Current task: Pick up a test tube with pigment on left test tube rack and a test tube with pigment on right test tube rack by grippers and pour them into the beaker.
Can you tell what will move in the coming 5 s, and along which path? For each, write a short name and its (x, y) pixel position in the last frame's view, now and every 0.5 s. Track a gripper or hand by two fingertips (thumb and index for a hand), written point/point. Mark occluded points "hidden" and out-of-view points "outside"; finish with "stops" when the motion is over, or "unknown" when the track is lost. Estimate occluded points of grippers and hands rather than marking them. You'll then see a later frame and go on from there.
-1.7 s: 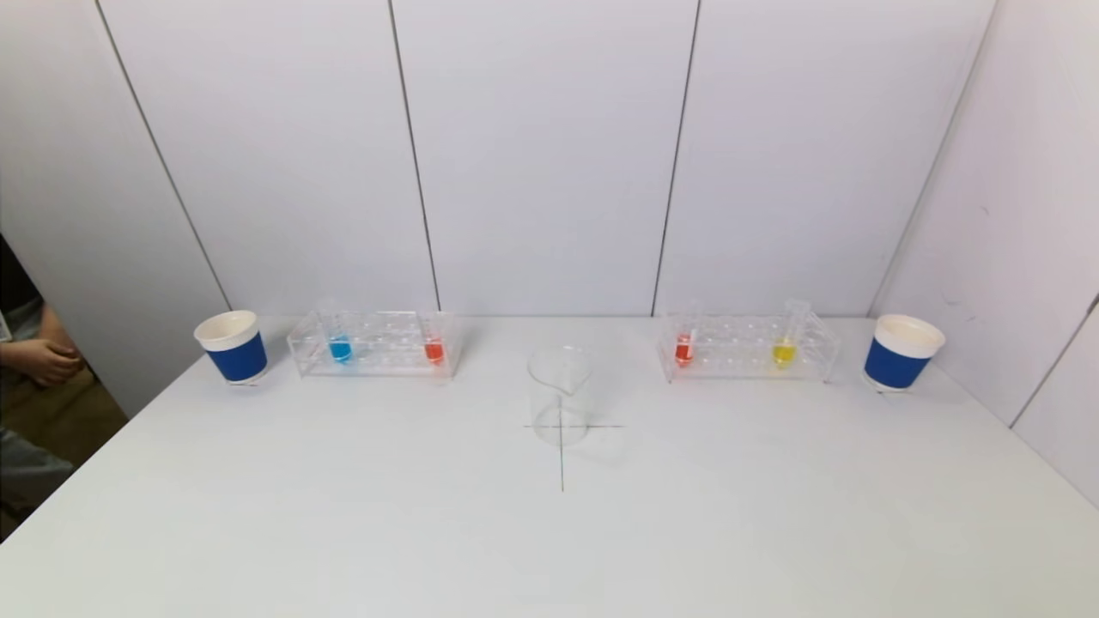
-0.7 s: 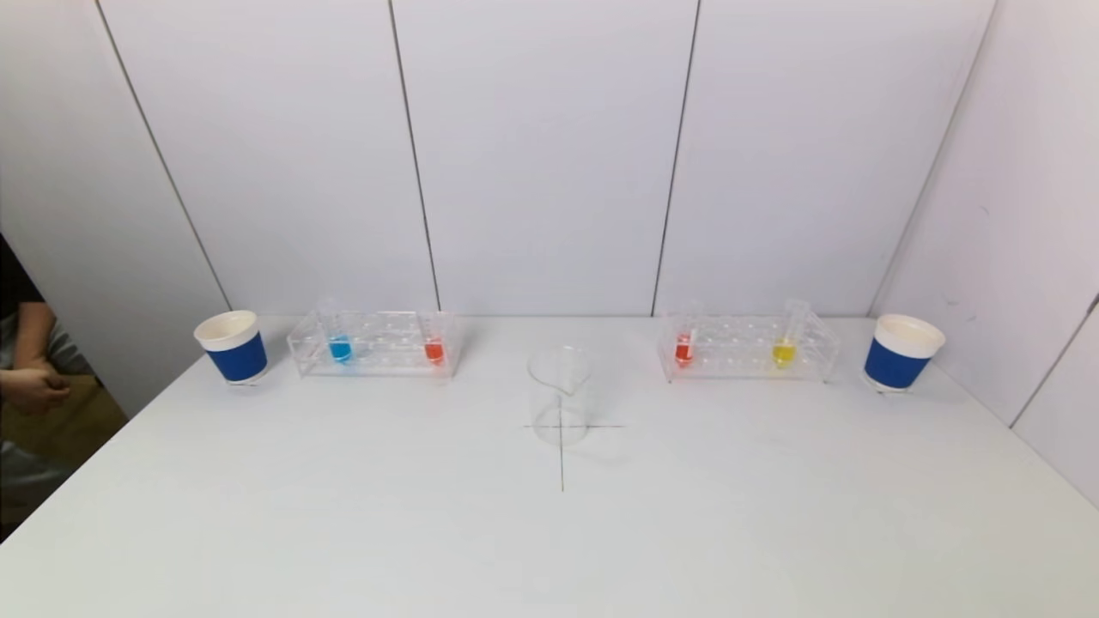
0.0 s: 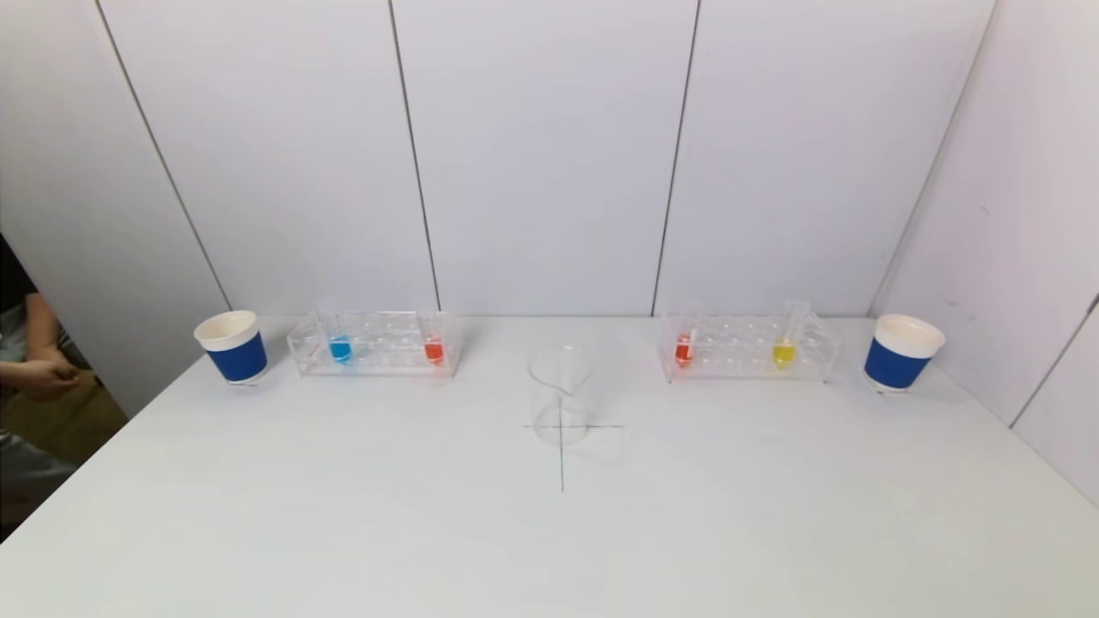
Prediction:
hand on the left: (69, 367)/(79, 381) (77, 361)/(87, 373) (58, 366)/(60, 382) (41, 372)/(35, 391) (62, 364)/(72, 379) stops
robot's right gripper: outside outside/(1046, 490) outside outside outside (907, 305)/(989, 284) (789, 319)/(861, 302) (721, 331)/(788, 318) (693, 342)/(758, 331) (680, 327)/(745, 319) (674, 316)/(737, 311)

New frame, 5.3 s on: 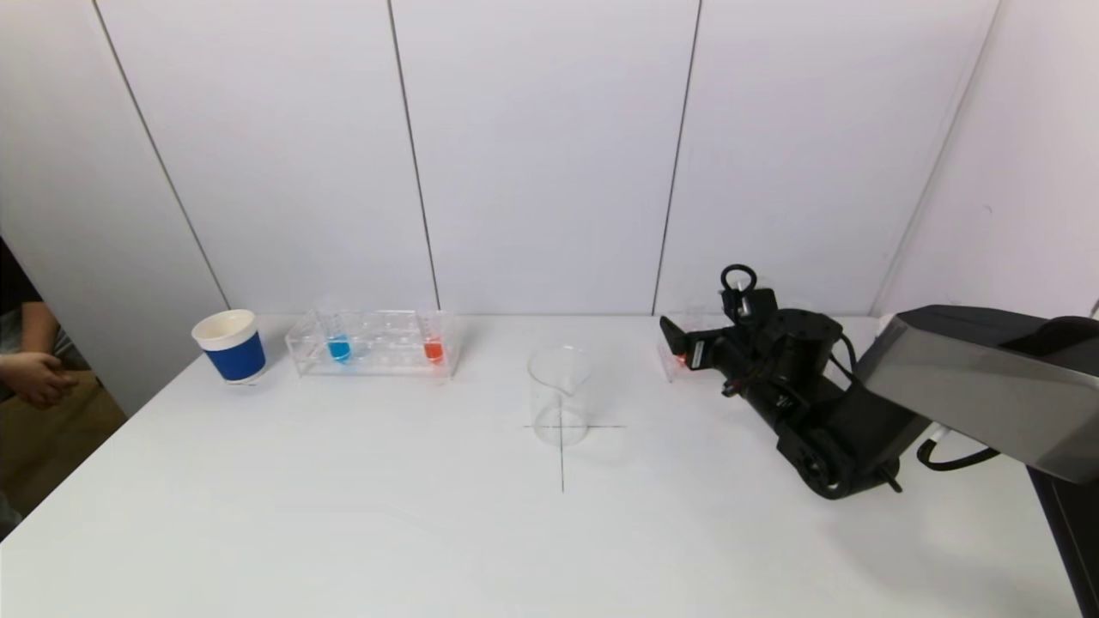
robot's right gripper: (671, 313)/(733, 308) (669, 310)/(731, 306) (662, 306)/(723, 302) (657, 306)/(718, 301) (661, 304)/(723, 300) (663, 304)/(725, 300) (663, 304)/(725, 300) (662, 305)/(723, 301) (667, 304)/(717, 301) (683, 304)/(699, 303) (682, 304)/(699, 303)

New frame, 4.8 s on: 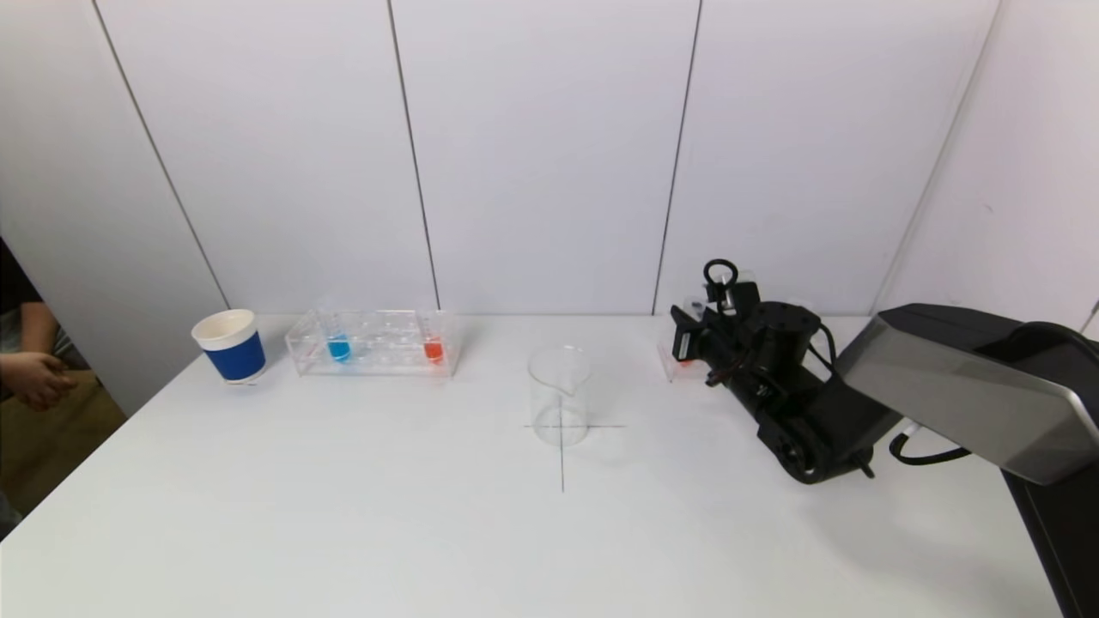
test tube with red liquid: (690, 333) (690, 333) (692, 327) (698, 308) (705, 272) (711, 235) (705, 225) (682, 257) (658, 288) (646, 317) (641, 334)
robot's right gripper: (682, 304)/(699, 303) (682, 304)/(698, 303) (684, 298)/(700, 297) (687, 279)/(704, 277) (697, 245)/(715, 243) (707, 195)/(728, 191) (685, 181)/(706, 170) (642, 213)/(661, 197) (620, 259)/(636, 241) (617, 299)/(630, 280) (619, 320)/(631, 300)

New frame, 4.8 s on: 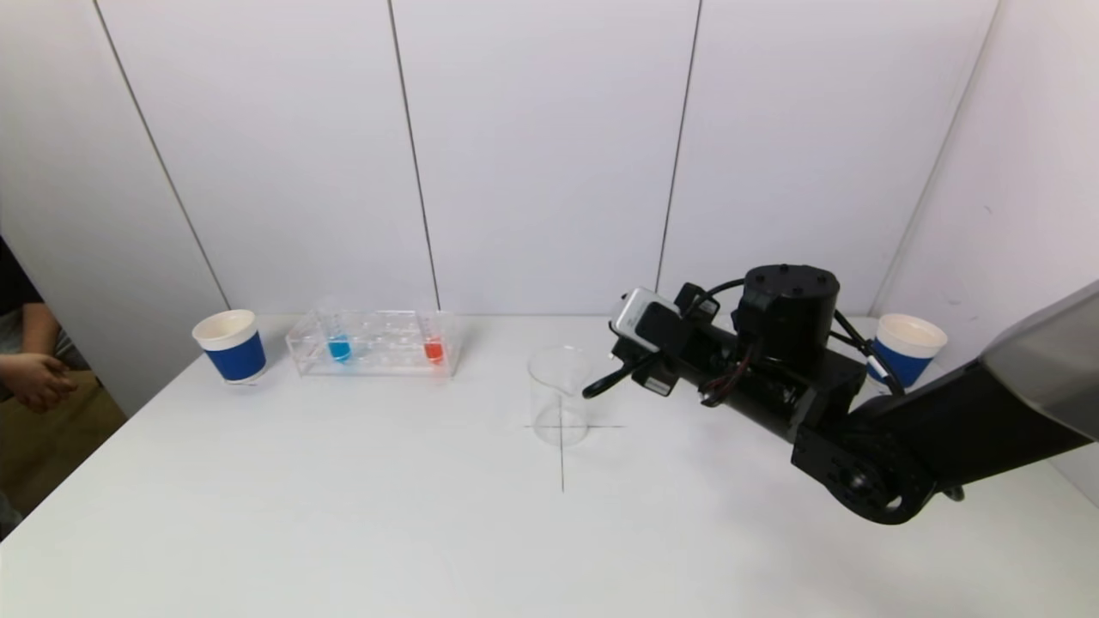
test tube with red liquid: (644, 333) (636, 336) (627, 339) (618, 338) (608, 326) (601, 317) stops
robot's right gripper: (619, 314)/(632, 295) (616, 326)/(627, 306) (609, 334)/(619, 314) (592, 324)/(601, 304) (580, 310)/(590, 290) (573, 306)/(583, 287) (579, 307)/(589, 288) stops

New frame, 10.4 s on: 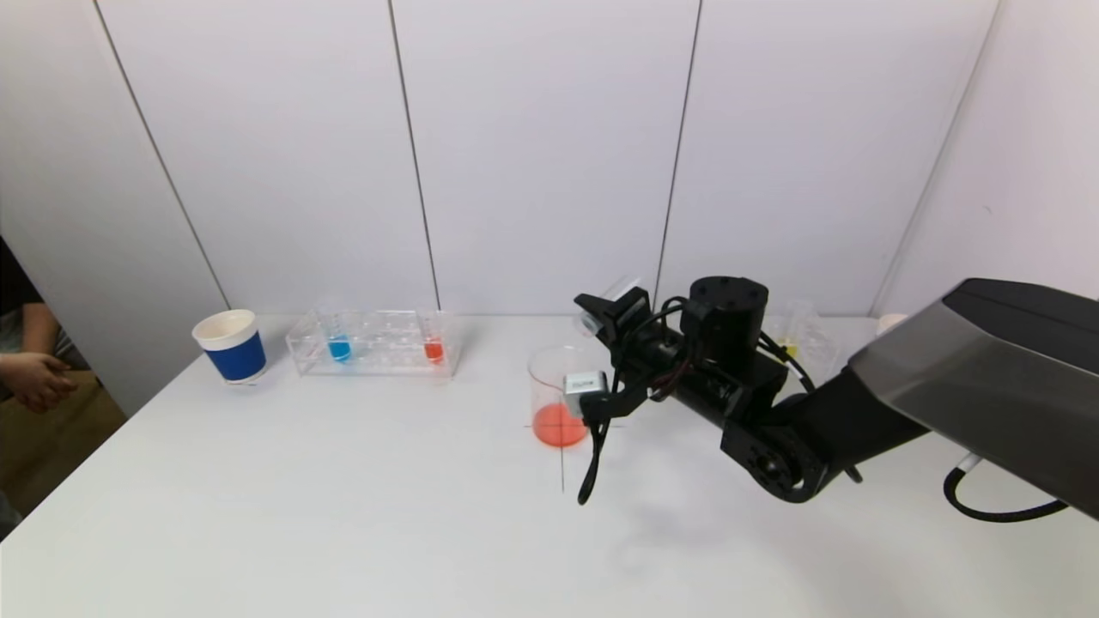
test tube with red liquid: (604, 306) (606, 300) (607, 290) (608, 279) (643, 247) (697, 196) (785, 173) (865, 183) (949, 192) (969, 215) (944, 247)
robot's right gripper: (587, 310)/(584, 294) (586, 306)/(584, 289) (598, 270)/(605, 251) (600, 248)/(616, 232) (621, 223)/(640, 210) (684, 166)/(708, 160) (777, 140)/(801, 138) (861, 144)/(885, 144) (952, 149)/(977, 151) (967, 178)/(991, 180) (938, 217)/(960, 219)

